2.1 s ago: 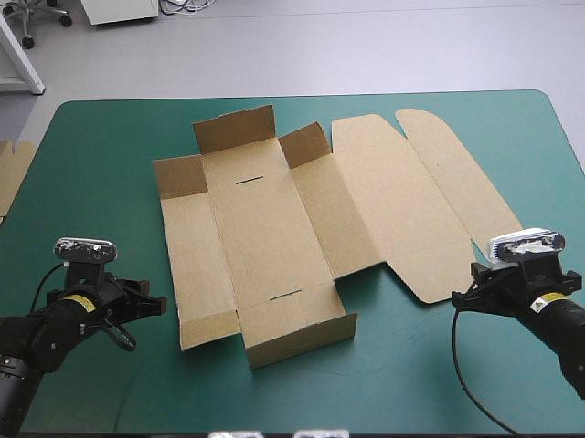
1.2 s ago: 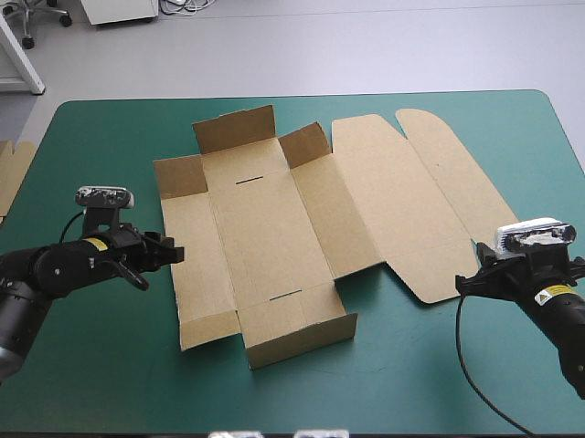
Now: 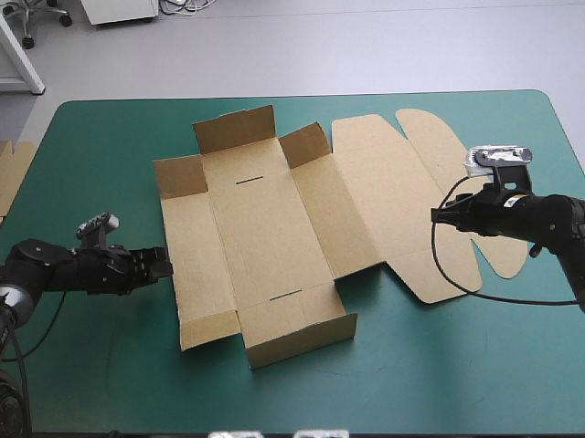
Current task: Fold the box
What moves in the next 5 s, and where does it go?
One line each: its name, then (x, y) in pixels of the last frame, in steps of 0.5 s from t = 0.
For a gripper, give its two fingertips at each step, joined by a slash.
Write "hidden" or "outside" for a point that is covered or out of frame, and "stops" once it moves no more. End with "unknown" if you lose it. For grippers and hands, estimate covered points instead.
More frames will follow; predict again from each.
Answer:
brown cardboard box: (327, 224) (327, 224) (329, 224) (330, 223) (329, 225) (326, 241) (323, 257) (296, 269) (261, 279) (272, 288) (296, 305)
left gripper: (171, 268)/(163, 276) (191, 277)/(180, 291) (206, 266)/(192, 283) (211, 257)/(199, 270) (206, 256)/(201, 261) (195, 232)/(191, 235) (185, 207)/(182, 210) (184, 186)/(181, 186) (185, 167)/(184, 164) (217, 162)/(217, 158) (246, 189)/(245, 185)
right gripper: (458, 218)/(460, 223) (458, 218)/(460, 223) (458, 218)/(460, 223) (458, 218)/(460, 223) (458, 218)/(460, 223) (458, 218)/(460, 223) (458, 218)/(460, 223) (457, 219)/(459, 224) (456, 221)/(457, 226) (460, 217)/(461, 222) (476, 184)/(478, 188)

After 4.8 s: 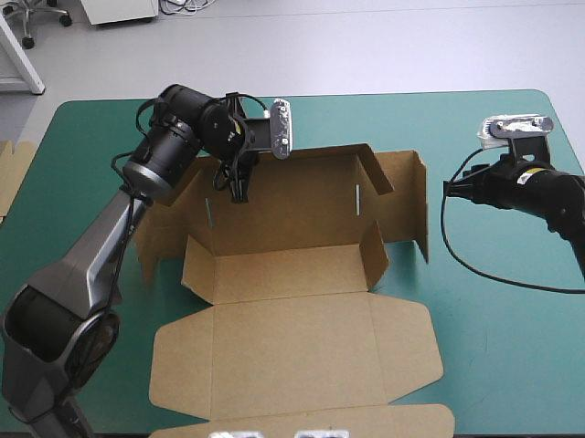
brown cardboard box: (293, 301) (300, 312) (299, 308) (304, 297) (308, 289) (306, 291) (305, 293) (305, 292) (303, 292) (301, 293) (298, 293)
left gripper: (241, 178)/(241, 173) (252, 206)/(251, 201) (252, 199)/(252, 194) (261, 183)/(261, 179) (268, 172)/(268, 167) (263, 179)/(263, 174) stops
right gripper: (473, 194)/(475, 199) (480, 167)/(482, 171) (461, 140)/(463, 143) (450, 138)/(452, 141) (438, 138)/(441, 141) (425, 147)/(428, 151) (415, 154)/(419, 157) (413, 155)/(416, 159) (407, 166)/(410, 170) (399, 186)/(401, 191) (391, 206)/(392, 212)

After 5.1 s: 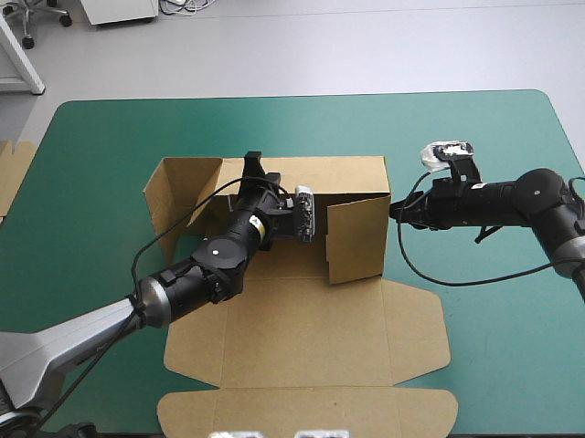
brown cardboard box: (298, 293) (290, 296) (282, 298) (282, 297) (287, 290) stops
left gripper: (262, 182)/(262, 177) (258, 181)/(258, 176) (253, 180)/(253, 175) (251, 176)/(251, 172) (251, 173)/(251, 169) (250, 172)/(250, 167) (253, 172)/(253, 168) stops
right gripper: (390, 209)/(391, 214) (384, 216)/(385, 221) (378, 223)/(379, 228) (383, 232)/(385, 237) (436, 214)/(438, 218) (464, 172)/(467, 177) (427, 159)/(430, 163) (403, 161)/(406, 165) (398, 187)/(400, 192) (390, 207)/(392, 212) (379, 216)/(380, 222)

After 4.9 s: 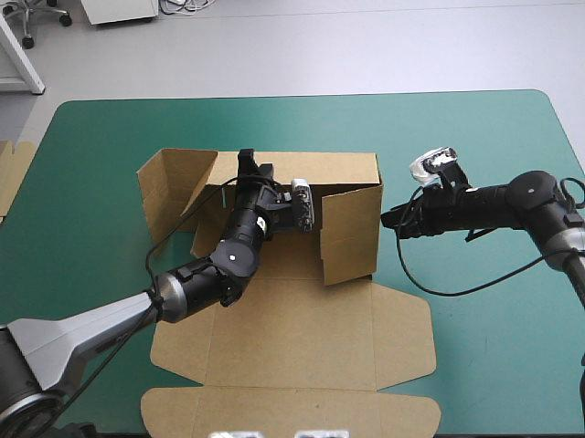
brown cardboard box: (285, 289) (285, 289) (285, 289) (288, 286) (296, 280) (303, 275) (302, 278) (300, 282) stops
left gripper: (256, 172)/(256, 168) (256, 172)/(256, 168) (256, 172)/(256, 168) (257, 171)/(257, 167) (260, 169)/(260, 165) (262, 167)/(262, 162) (263, 166)/(263, 160) (278, 185)/(278, 156) (294, 204)/(303, 165) (213, 131)/(198, 92) (62, 129)/(4, 127)
right gripper: (381, 216)/(382, 222) (371, 217)/(372, 222) (360, 218)/(362, 223) (355, 213)/(358, 219) (356, 202)/(363, 207) (357, 191)/(368, 196) (368, 190)/(378, 194) stops

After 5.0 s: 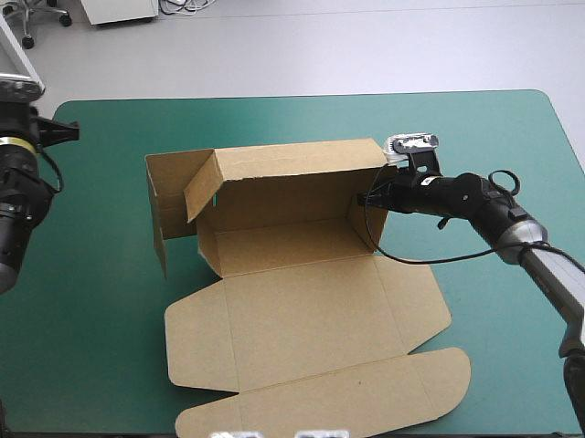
brown cardboard box: (303, 284) (322, 287) (341, 290) (339, 287) (336, 282) (335, 278) (335, 278) (335, 278) (335, 280) (337, 245) (332, 229)
left gripper: (62, 129)/(4, 127) (72, 173)/(21, 169) (83, 217)/(38, 212) (88, 223)/(45, 218) (90, 224)/(48, 220) (91, 225)/(49, 220) (91, 225)/(49, 221) (91, 225)/(49, 221) (92, 225)/(50, 221) (98, 224)/(74, 221) (122, 208)/(113, 209)
right gripper: (371, 190)/(378, 193) (388, 188)/(394, 190) (404, 187)/(410, 187) (389, 187)/(401, 185) (378, 182)/(398, 180) (378, 181)/(402, 180) (382, 198)/(403, 195) (377, 202)/(400, 198) (382, 193)/(392, 191) (398, 165)/(406, 164) (404, 142)/(411, 143)

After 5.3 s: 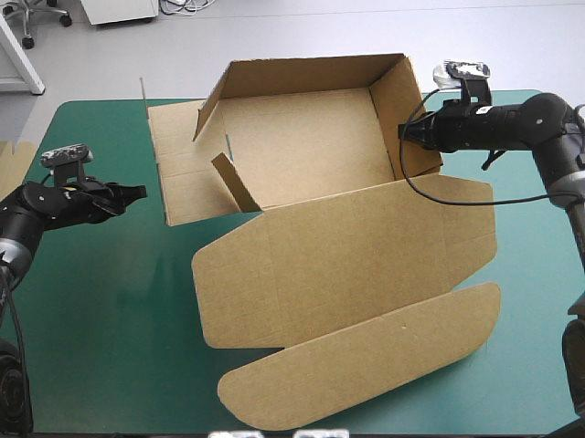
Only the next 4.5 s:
brown cardboard box: (326, 231) (320, 225) (332, 220) (346, 225) (352, 226) (350, 231) (339, 234) (331, 237) (325, 238) (323, 240)
left gripper: (142, 193)/(139, 197) (188, 177)/(188, 183) (223, 159)/(223, 165) (248, 146)/(249, 153) (259, 136)/(259, 143) (265, 148)/(265, 154) (262, 159)/(260, 163) (263, 164)/(256, 167) (264, 160)/(251, 163) (262, 161)/(247, 162)
right gripper: (400, 133)/(408, 135) (398, 131)/(406, 132) (396, 133)/(403, 135) (400, 139)/(407, 141) (403, 142)/(411, 144) (401, 148)/(409, 149) (396, 154)/(404, 154) (394, 159)/(401, 159) (394, 164)/(401, 164) (392, 167)/(399, 167)

